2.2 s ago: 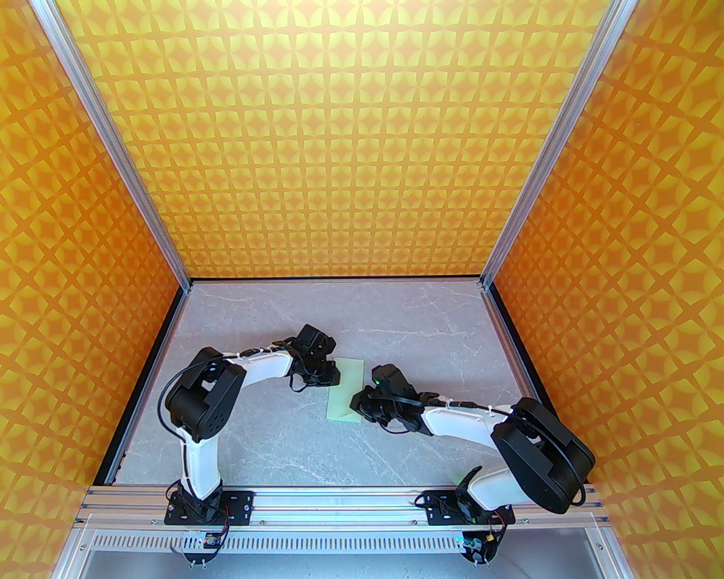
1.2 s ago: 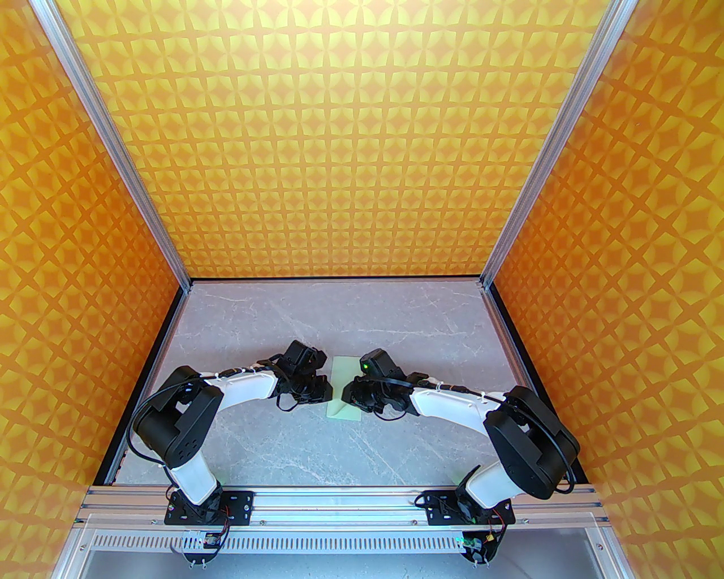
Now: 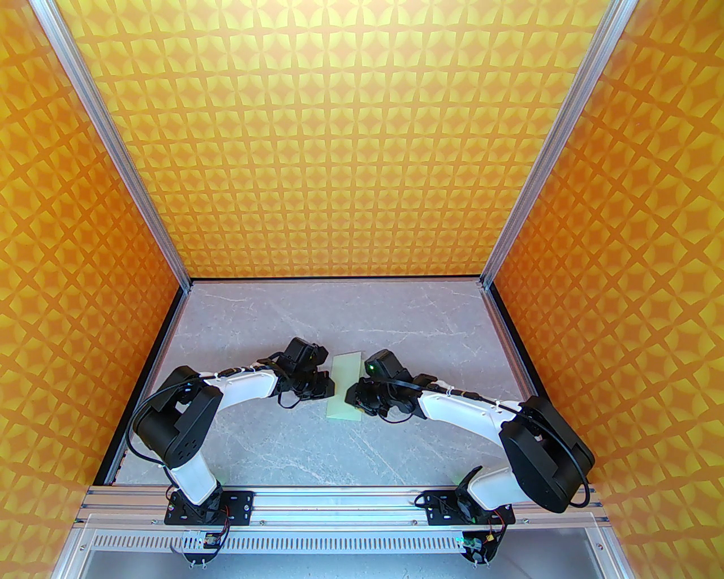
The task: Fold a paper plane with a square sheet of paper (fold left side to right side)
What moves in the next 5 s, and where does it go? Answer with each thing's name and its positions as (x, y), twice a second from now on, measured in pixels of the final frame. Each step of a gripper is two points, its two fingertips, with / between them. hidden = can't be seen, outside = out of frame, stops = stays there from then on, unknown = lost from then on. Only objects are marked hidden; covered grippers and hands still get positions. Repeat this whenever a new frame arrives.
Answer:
left gripper: (334, 392)/(334, 387) (337, 396)/(337, 390) (336, 390)/(336, 385) (330, 395)/(330, 389) (334, 400)/(334, 394) (338, 403)/(338, 397) (342, 406)/(342, 400) (344, 409)/(344, 403) (344, 408)/(344, 402) (348, 413)/(348, 407) (350, 414)/(350, 408)
right gripper: (345, 401)/(347, 396) (346, 402)/(348, 397) (344, 402)/(346, 396) (339, 395)/(341, 389) (338, 391)/(340, 385) (338, 389)/(340, 384) (350, 396)/(352, 391) (364, 405)/(366, 400) stops

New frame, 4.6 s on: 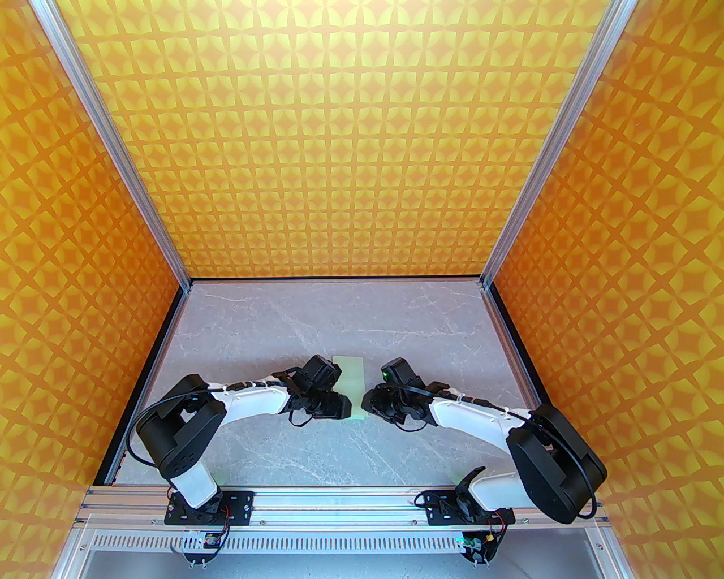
left gripper: (350, 414)/(350, 408) (350, 414)/(350, 408) (345, 408)/(345, 403) (340, 400)/(340, 394) (341, 398)/(341, 392) (340, 397)/(340, 392) (333, 395)/(333, 389) stops
right gripper: (362, 407)/(364, 401) (359, 409)/(361, 401) (359, 411)/(355, 400) (359, 409)/(353, 396) (358, 406)/(351, 394) (353, 403)/(346, 391) (348, 397)/(341, 385) stops

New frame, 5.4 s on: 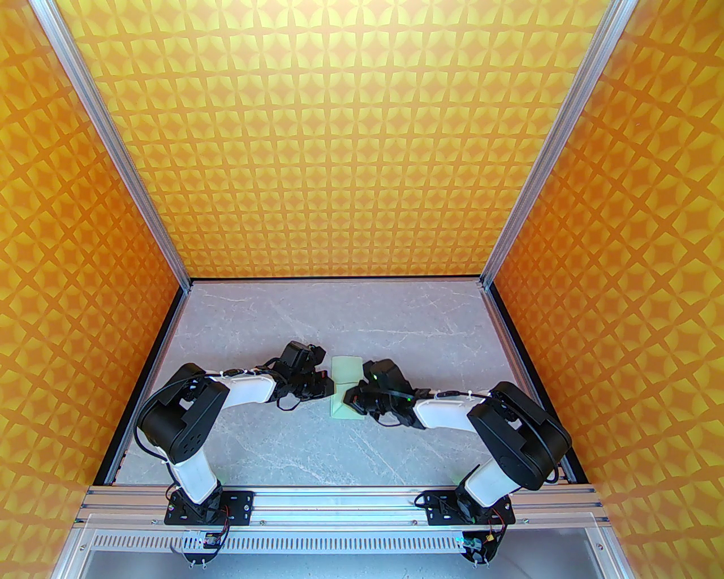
right gripper: (350, 408)/(344, 399) (344, 416)/(339, 409) (340, 416)/(337, 411) (339, 414)/(336, 409) (338, 412)/(334, 407) (337, 412)/(334, 407) (336, 412)/(333, 407) (335, 413)/(333, 408) (334, 414)/(332, 409) (335, 412)/(333, 407) (338, 408)/(335, 404)

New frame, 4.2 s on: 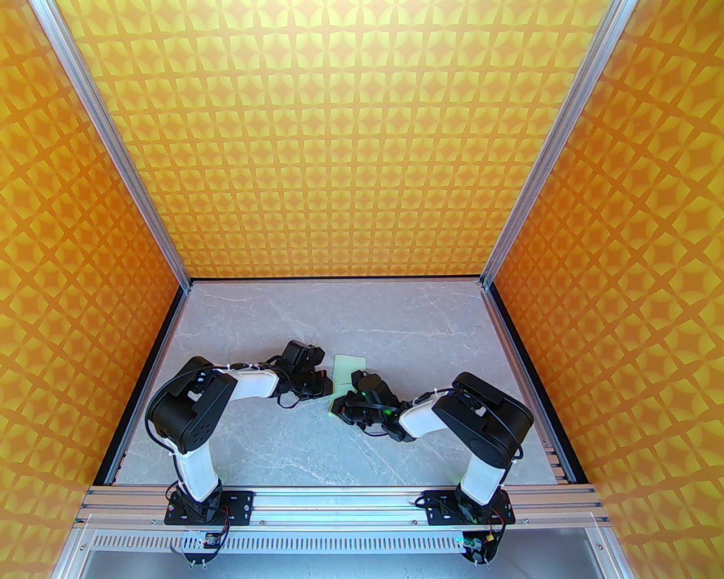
left gripper: (333, 392)/(333, 387) (333, 392)/(333, 387) (333, 392)/(333, 387) (333, 392)/(333, 387) (334, 392)/(334, 387) (334, 392)/(334, 387) (335, 392)/(335, 387) (335, 392)/(335, 387) (337, 386)/(337, 380) (341, 404)/(341, 398) (340, 411)/(340, 405)
right gripper: (334, 414)/(331, 409) (336, 410)/(334, 406) (339, 407)/(336, 402) (340, 404)/(338, 399) (340, 404)/(338, 398) (343, 406)/(342, 400) (345, 396)/(345, 390) stops

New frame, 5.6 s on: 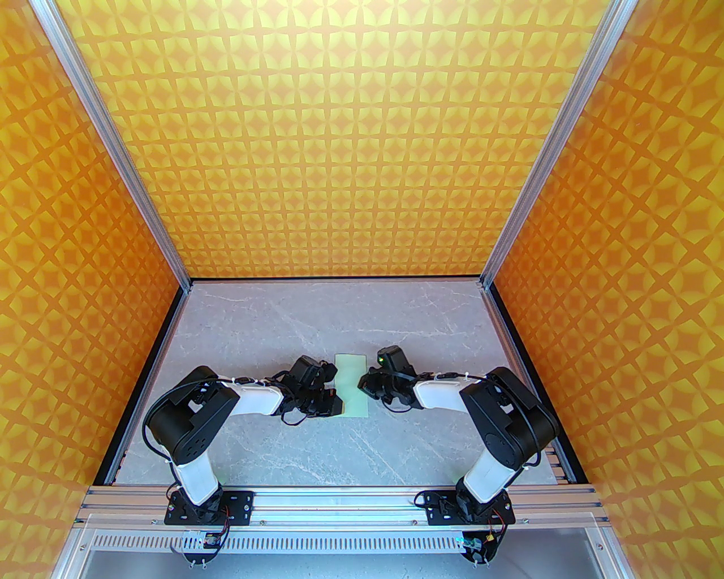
light green paper: (351, 386) (351, 385) (352, 385) (352, 385) (352, 386) (351, 385) (351, 385) (352, 385) (351, 385) (349, 382) (341, 374)
left gripper: (342, 411)/(342, 405) (342, 411)/(342, 405) (342, 409)/(342, 403) (343, 406)/(343, 401) (346, 403)/(346, 397) (346, 403)/(346, 398) (341, 398)/(341, 393) (337, 374)/(337, 368) (341, 366)/(341, 360) (338, 380)/(338, 374) (333, 391)/(333, 385)
right gripper: (359, 388)/(360, 382) (370, 381)/(371, 376) (369, 382)/(370, 377) (360, 388)/(362, 382) (355, 391)/(356, 386) (354, 391)/(355, 385) (354, 390)/(355, 385) (355, 391)/(356, 385) (354, 391)/(356, 385) (355, 382)/(356, 375) (361, 372)/(362, 364)

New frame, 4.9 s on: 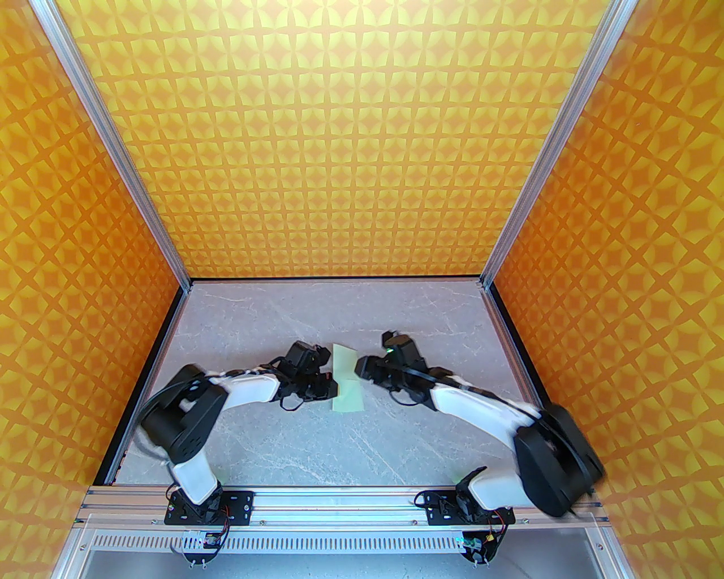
light green paper: (346, 379) (310, 344) (321, 363) (320, 370) (320, 370) (321, 370) (332, 372) (337, 372) stops
left gripper: (336, 394)/(336, 388) (316, 372)/(316, 366) (342, 379)/(339, 373) (346, 378)/(346, 368) (303, 363)/(302, 354) (299, 370)/(298, 361) (304, 373)/(303, 364) (314, 377)/(313, 369) (328, 382)/(327, 375) (337, 383)/(336, 377) (343, 380)/(342, 374)
right gripper: (356, 373)/(358, 365) (392, 364)/(395, 355) (406, 369)/(408, 360) (395, 373)/(398, 364) (337, 381)/(339, 375) (317, 368)/(318, 363) (331, 369)/(332, 364) (339, 373)/(340, 368) (344, 378)/(345, 373) stops

